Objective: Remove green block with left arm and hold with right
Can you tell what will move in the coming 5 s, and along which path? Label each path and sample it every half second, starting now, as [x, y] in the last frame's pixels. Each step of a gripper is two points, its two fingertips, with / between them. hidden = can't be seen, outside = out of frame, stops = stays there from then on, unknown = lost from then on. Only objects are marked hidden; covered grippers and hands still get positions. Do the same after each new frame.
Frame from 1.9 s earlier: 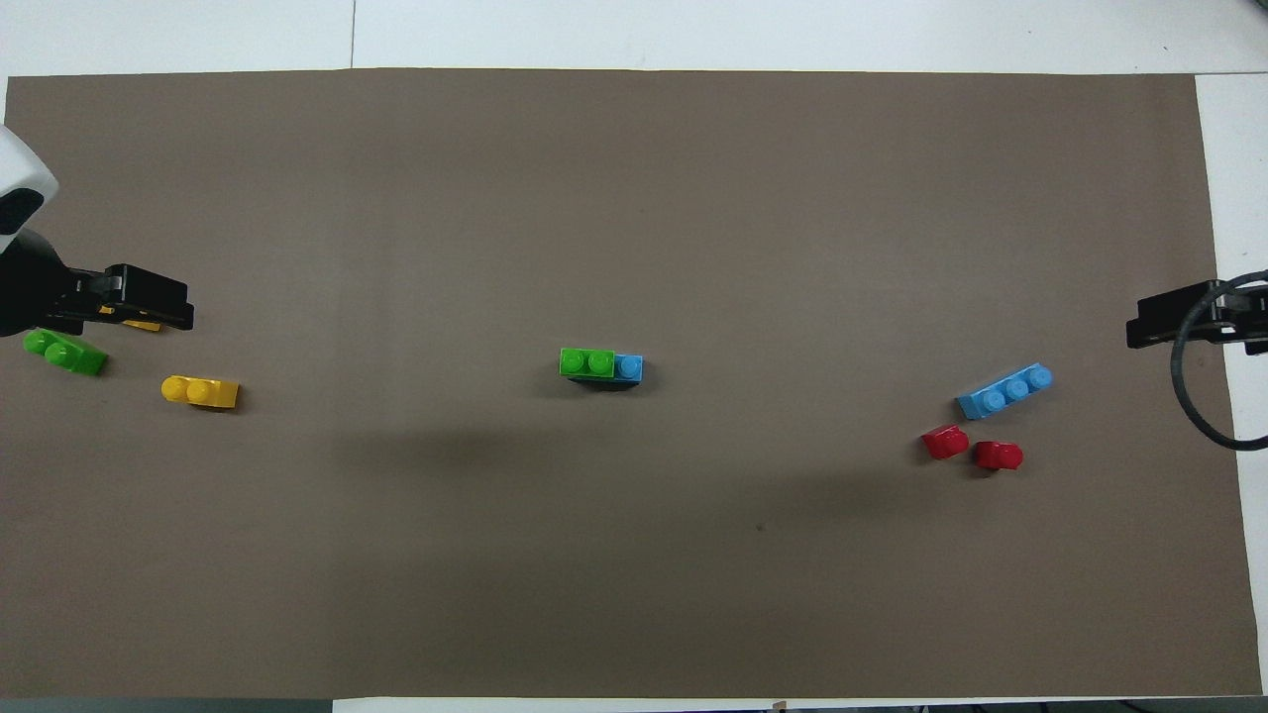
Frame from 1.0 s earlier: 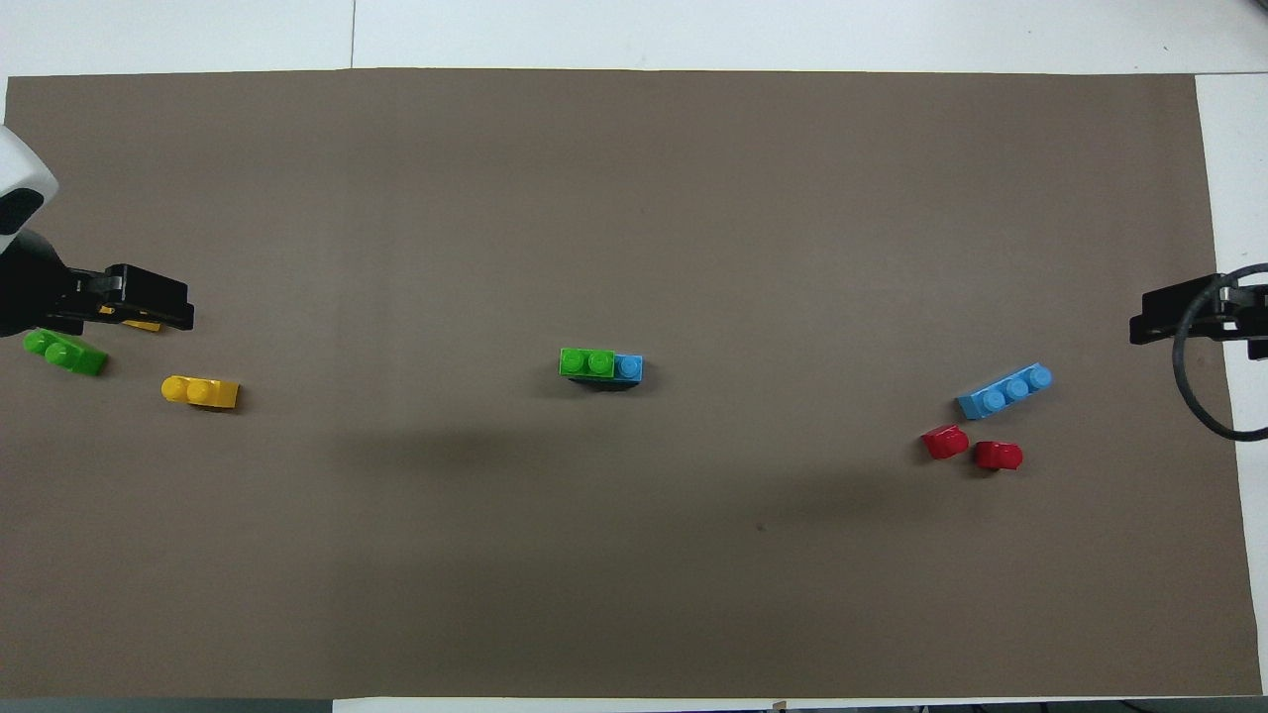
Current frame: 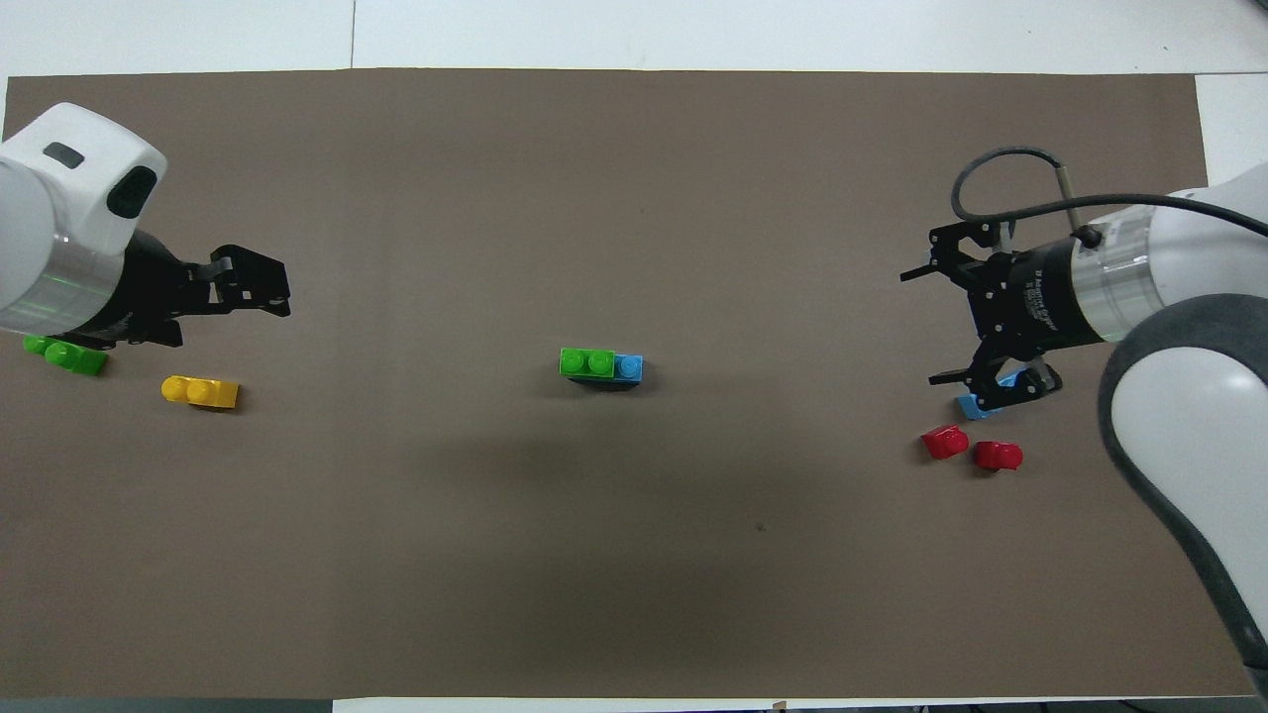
robot's left gripper: [302, 303]/[204, 336] [418, 307]/[349, 378] [495, 313]/[468, 401] [539, 314]/[531, 399] [560, 323]/[561, 403] [562, 326]/[565, 403] [570, 327]/[574, 400] [571, 325]/[575, 398] [571, 325]/[575, 397] [572, 323]/[576, 396] [574, 341]/[575, 368]
robot's right gripper: [893, 366]/[872, 275] [793, 352]/[784, 265] [768, 354]/[758, 273] [715, 361]/[706, 287] [683, 367]/[677, 295] [659, 376]/[654, 305] [635, 395]/[633, 324] [634, 398]/[634, 330] [626, 386]/[626, 343] [622, 377]/[622, 352] [621, 372]/[622, 346]

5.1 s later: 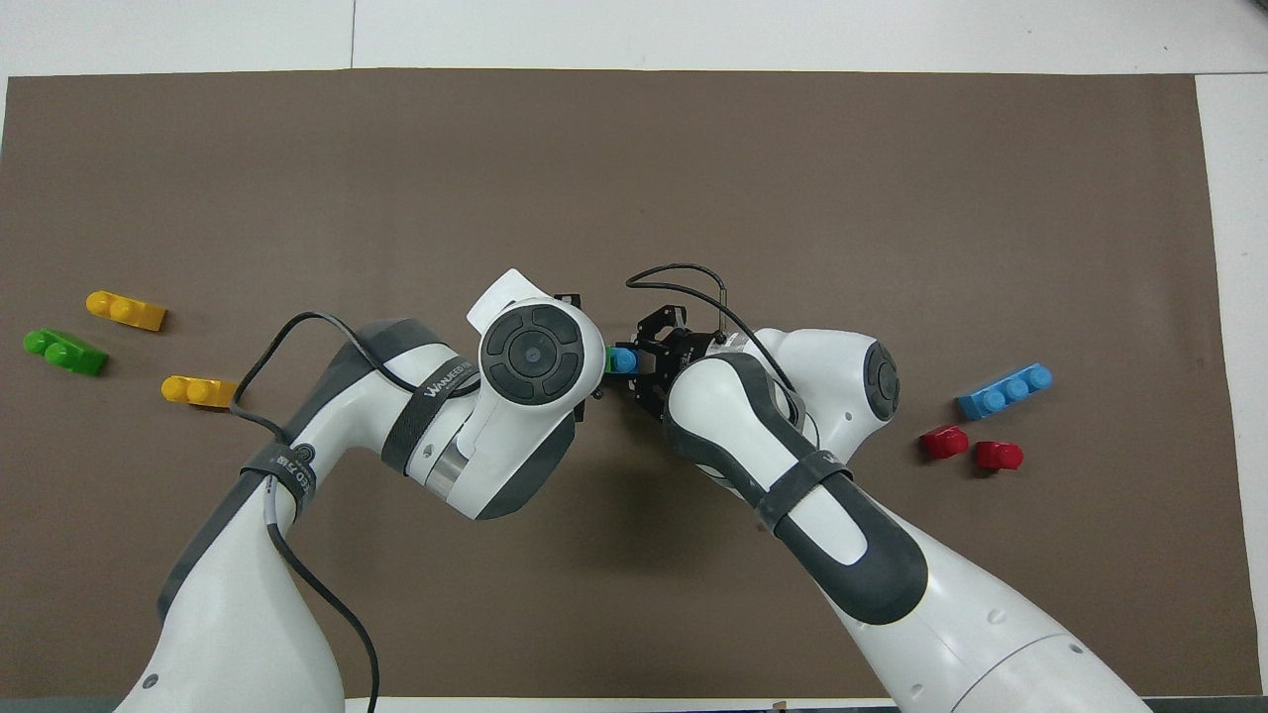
green block: [580, 358] [495, 336] [410, 314] [249, 297] [215, 295] [224, 294] [240, 295] stops
long blue block: [596, 360] [608, 340] [620, 320] [813, 272] [891, 300] [903, 315] stops
robot's left gripper: [574, 341]/[575, 367] [521, 309]/[523, 338] [368, 283]/[364, 314] [233, 276]/[222, 305] [204, 273]/[190, 298] [224, 269]/[211, 292] [238, 272]/[223, 295] [245, 253]/[202, 307] [239, 247]/[186, 295] [196, 255]/[120, 290] [163, 286]/[67, 308]
robot's right gripper: [621, 371]/[622, 346] [618, 371]/[619, 346] [640, 333]/[642, 307] [868, 283]/[865, 254] [930, 317]/[927, 290] [916, 327]/[913, 302] [940, 337]/[930, 278] [1061, 348]/[1017, 279] [1183, 357]/[1101, 306] [1235, 336]/[1129, 325] [1230, 333]/[1119, 330]

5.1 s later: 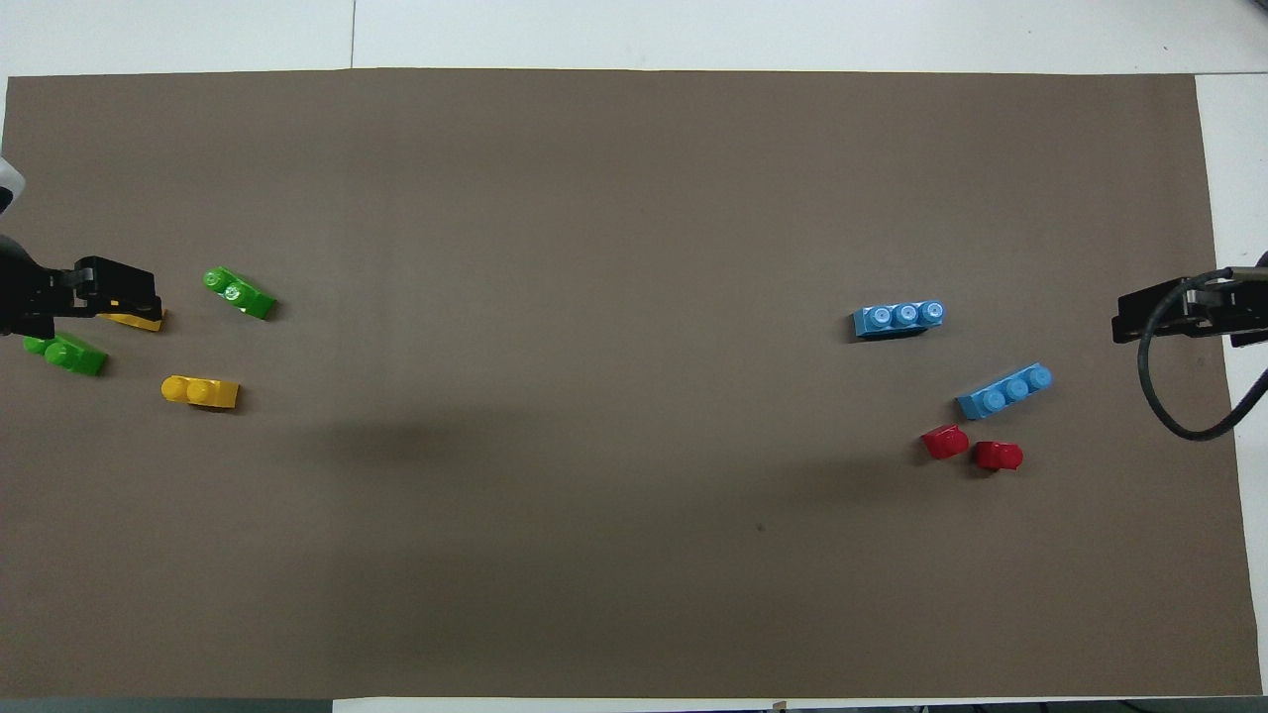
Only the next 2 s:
robot's left gripper: [149, 305]/[48, 324] [128, 332]/[20, 344] [141, 333]/[31, 341] stops

